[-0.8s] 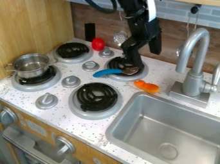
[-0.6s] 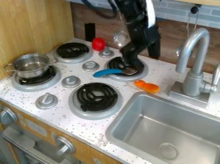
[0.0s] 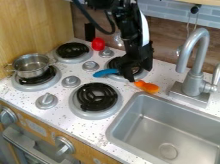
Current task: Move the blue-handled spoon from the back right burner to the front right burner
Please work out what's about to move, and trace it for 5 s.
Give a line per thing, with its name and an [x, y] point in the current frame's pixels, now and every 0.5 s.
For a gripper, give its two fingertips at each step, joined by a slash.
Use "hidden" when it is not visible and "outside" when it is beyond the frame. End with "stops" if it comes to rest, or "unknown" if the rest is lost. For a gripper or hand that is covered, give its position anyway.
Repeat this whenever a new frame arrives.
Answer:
blue-handled spoon: [116, 72] [116, 72] [116, 72] [116, 72] [117, 72] [117, 71] [116, 76] [120, 69] [112, 74] [101, 84] [94, 92]
black robot gripper: [132, 81]/[149, 71] [119, 75]/[132, 64] [105, 72]/[118, 60] [103, 80]/[114, 67] [104, 79]/[112, 70] [106, 77]/[110, 70] [106, 79]/[110, 73] [109, 70]/[114, 64] [102, 73]/[106, 67] [91, 81]/[96, 75] [85, 89]/[91, 83]

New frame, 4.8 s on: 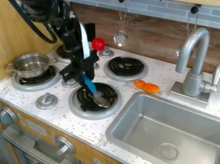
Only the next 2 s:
blue-handled spoon: [94, 90] [94, 95] [92, 100] [90, 104] [90, 104]
black robot gripper: [85, 86]/[90, 80] [86, 93]/[91, 87] [82, 97]/[91, 91] [72, 92]/[89, 85] [69, 78]/[88, 68]

